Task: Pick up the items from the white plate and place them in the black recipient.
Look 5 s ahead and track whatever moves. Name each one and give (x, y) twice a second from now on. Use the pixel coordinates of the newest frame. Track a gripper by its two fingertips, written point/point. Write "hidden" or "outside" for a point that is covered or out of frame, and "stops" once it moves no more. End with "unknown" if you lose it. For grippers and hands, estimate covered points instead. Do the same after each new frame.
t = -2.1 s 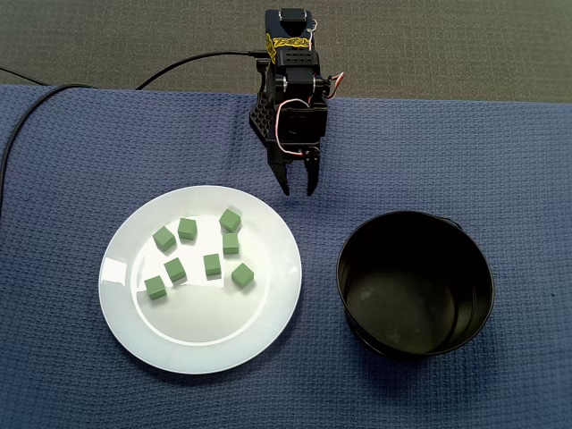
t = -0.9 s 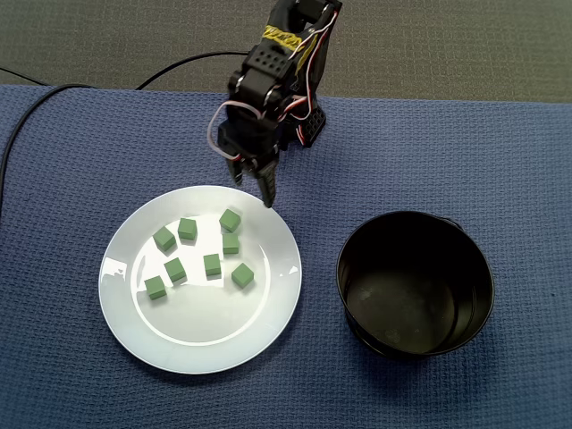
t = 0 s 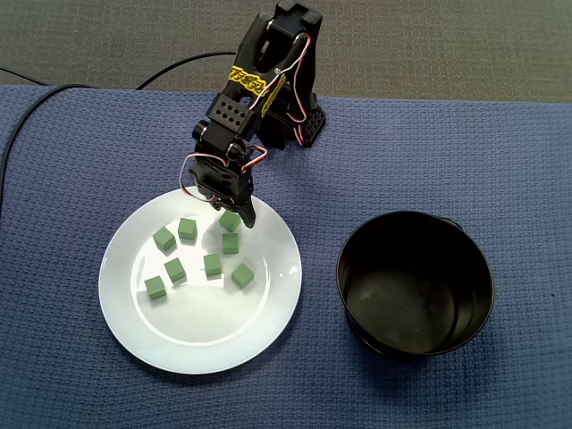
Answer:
green cube: (230, 220) (247, 217) (265, 215) (321, 228) (373, 264) (405, 286) stops
green cube: (231, 243) (231, 243) (231, 243) (231, 243) (231, 243) (231, 243) (231, 243) (231, 243) (235, 237) (245, 222) (319, 226)
gripper: (217, 211)/(233, 225) (215, 216)/(220, 220) (207, 208)/(209, 210) (333, 230)/(335, 232) (379, 274)/(403, 282) (261, 241)/(298, 247) (211, 244)/(244, 249) (213, 247)/(245, 252) (212, 254)/(228, 257) (215, 243)/(218, 244) (311, 209)/(314, 209)

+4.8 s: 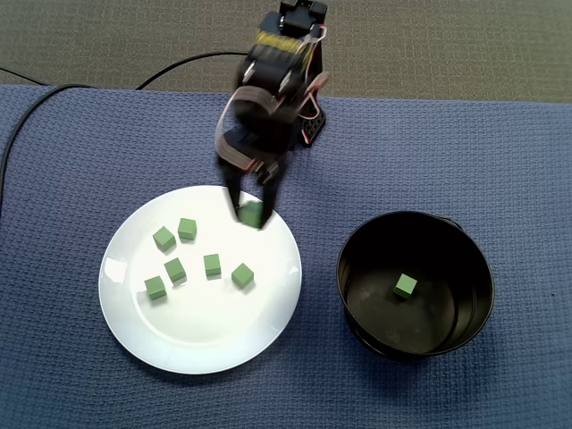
green cube: (251, 214) (422, 246) (416, 301) (421, 326) stops
green cube: (242, 275) (242, 275) (242, 275) (242, 275) (242, 275) (242, 275) (242, 275) (235, 270) (305, 196) (419, 251) (439, 295)
gripper: (237, 221)/(240, 222) (411, 256)/(414, 256) (386, 276)/(421, 290) (228, 243)/(244, 271) (223, 248)/(242, 272) (222, 262)/(241, 283) (227, 267)/(242, 283) (227, 269)/(229, 271) (266, 208)/(268, 209) (439, 254)/(442, 254) (408, 281)/(430, 293)

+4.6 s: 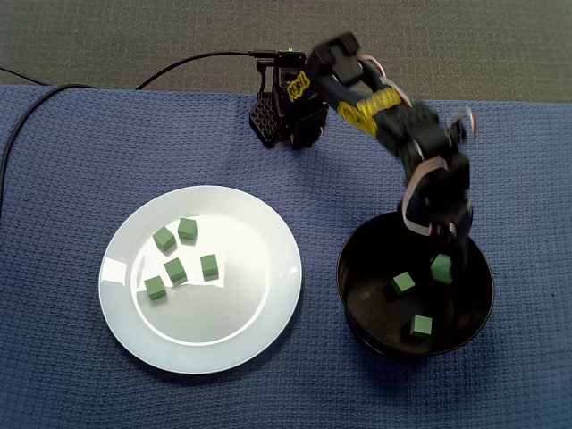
green cube: (443, 269) (438, 301) (438, 301) (438, 301) (438, 301) (438, 301) (438, 301) (438, 301) (438, 301) (441, 302) (448, 304)
green cube: (209, 265) (209, 265) (209, 265) (209, 265) (209, 262) (209, 259) (209, 256) (260, 220) (392, 230) (425, 287) (404, 299)
gripper: (435, 267)/(437, 269) (405, 278)/(443, 298) (190, 249)/(215, 279) (180, 234)/(179, 267) (201, 242)/(204, 270) (198, 253)/(199, 264) (197, 252)/(197, 255) (189, 220)/(189, 221) (433, 239)/(435, 239) (411, 290)/(432, 301) (258, 222)/(291, 233)

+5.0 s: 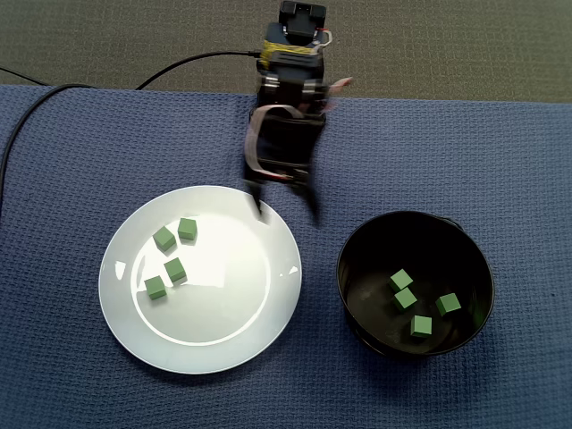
green cube: (187, 229) (187, 229) (187, 229) (187, 229) (187, 229) (228, 226) (297, 221) (366, 216) (431, 267) (425, 292) (423, 295)
gripper: (258, 222)/(291, 233) (163, 196)/(190, 206) (157, 214)/(183, 225) (168, 225)/(194, 236) (170, 233)/(193, 244) (170, 236)/(172, 238) (179, 208)/(181, 210) (304, 221)/(307, 222) (434, 285)/(437, 285) (376, 285)/(405, 285) (131, 203)/(143, 222)

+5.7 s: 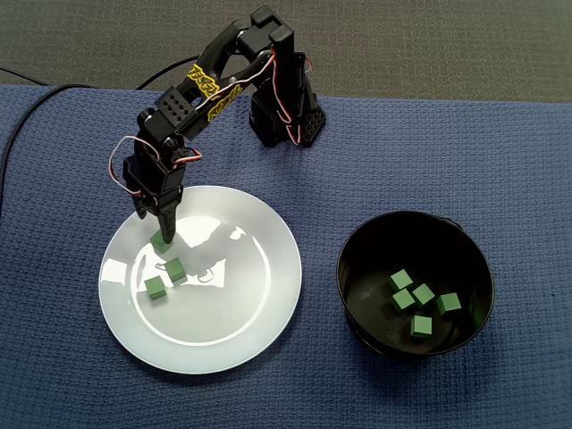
green cube: (162, 240) (162, 240) (160, 237) (200, 196) (303, 240) (407, 285) (431, 272) stops
green cube: (175, 270) (175, 270) (175, 270) (175, 270) (175, 270) (175, 270) (175, 270) (175, 270) (175, 270) (173, 268) (162, 254)
gripper: (138, 220)/(149, 237) (148, 236)/(161, 253) (149, 238)/(151, 240) (197, 192)/(198, 194) (419, 242)/(422, 241) (396, 289)/(405, 290) (353, 263)/(389, 267) (149, 177)/(152, 196) (146, 231)/(148, 259) (161, 254)/(168, 279) (162, 258)/(163, 260)

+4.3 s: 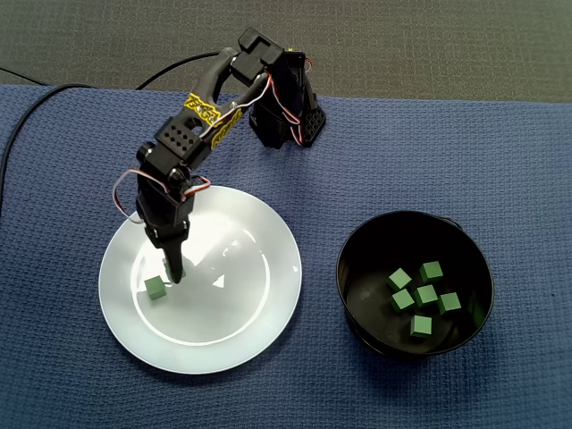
green cube: (175, 270) (171, 264) (140, 229) (303, 205) (383, 247) (423, 298) (437, 318) stops
gripper: (156, 247)/(163, 275) (163, 257)/(166, 269) (142, 236)/(142, 238) (262, 204)/(264, 204) (428, 282)/(431, 283) (412, 292)/(433, 299) (319, 221)/(368, 227) (143, 229)/(135, 265) (152, 268)/(152, 306) (154, 275)/(157, 305) (151, 277)/(151, 280)

